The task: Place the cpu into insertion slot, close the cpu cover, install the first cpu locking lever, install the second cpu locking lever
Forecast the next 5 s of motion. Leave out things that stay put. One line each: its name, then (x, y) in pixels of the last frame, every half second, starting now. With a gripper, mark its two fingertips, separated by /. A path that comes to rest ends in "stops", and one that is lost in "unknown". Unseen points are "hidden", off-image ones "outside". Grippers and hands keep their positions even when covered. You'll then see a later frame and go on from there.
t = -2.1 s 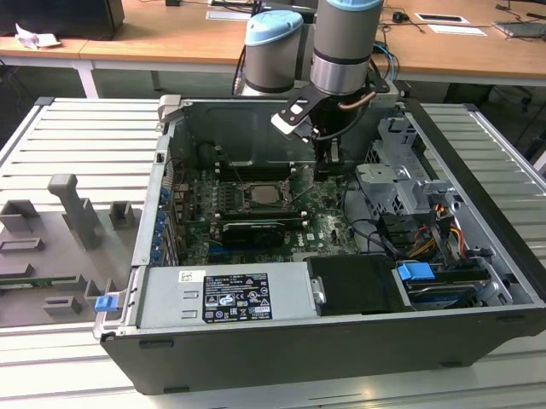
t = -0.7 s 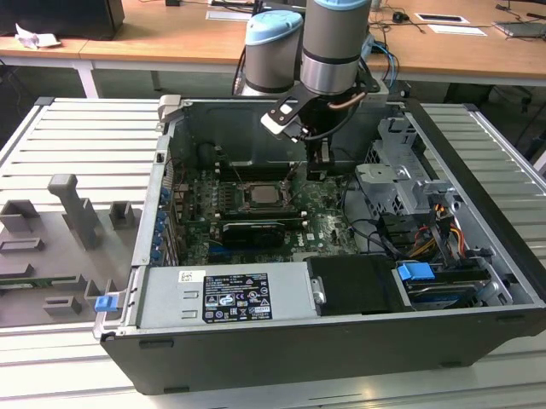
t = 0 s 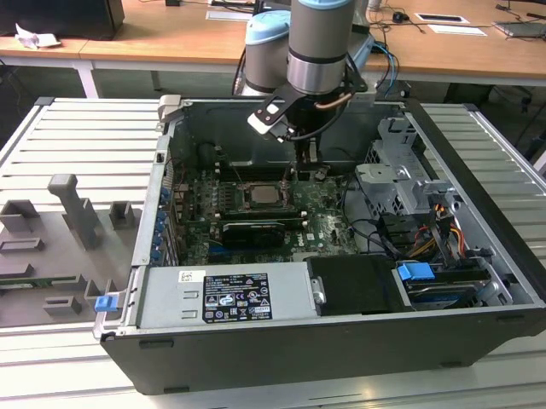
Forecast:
metal CPU socket cover: (287, 181) (282, 181) (274, 187) (266, 194) stops
gripper: (302, 182)/(302, 182) (294, 183)/(294, 182) (284, 185)/(284, 185) (269, 189)/(269, 189) (269, 189)/(269, 189) (269, 187)/(269, 186) (269, 184)/(269, 184) (270, 174)/(270, 173) stops

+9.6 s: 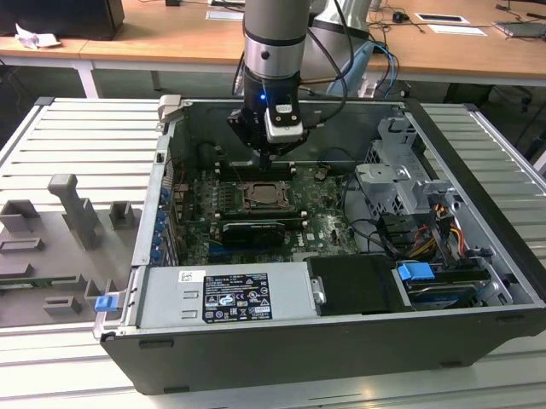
gripper: (265, 171)/(265, 171) (265, 171)/(264, 171) (264, 171)/(263, 171) (263, 171)/(263, 171) (263, 171)/(262, 171) (253, 171)/(253, 171) (237, 172)/(237, 172) (228, 173)/(228, 173) (226, 173)/(226, 173) (224, 173)/(223, 173) (219, 172)/(219, 172)

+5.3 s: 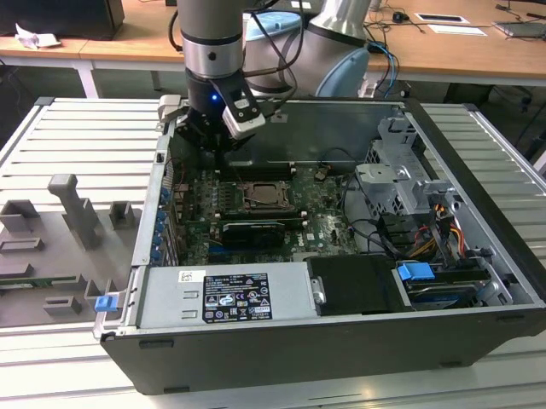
metal CPU locking lever: (236, 173) (237, 173) (237, 172) (237, 172) (239, 172) (241, 171) (246, 172) (251, 173) (256, 174) stops
gripper: (219, 171)/(219, 171) (219, 167)/(219, 167) (220, 166)/(219, 166) (224, 165)/(224, 165) (227, 165)/(227, 165) (232, 165)/(232, 165) (237, 166)/(237, 166) (242, 166)/(241, 166) (245, 166)/(244, 166) stops

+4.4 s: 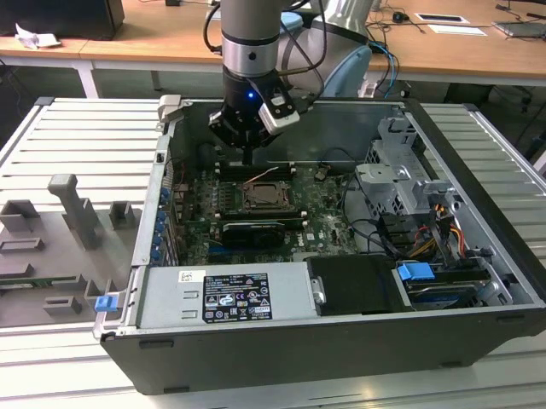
gripper: (247, 166)/(247, 166) (248, 166)/(247, 166) (248, 167)/(247, 167) (248, 165)/(247, 165) (249, 168)/(249, 168) (252, 171)/(251, 171) (254, 172)/(254, 172) (256, 172)/(256, 173) (259, 173)/(258, 173) stops

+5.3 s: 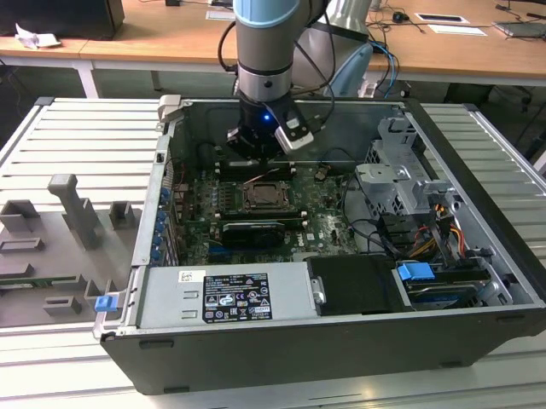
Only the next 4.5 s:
gripper: (262, 174)/(262, 174) (264, 175)/(264, 175) (268, 176)/(267, 176) (270, 178)/(270, 178) (271, 179)/(271, 179) stops

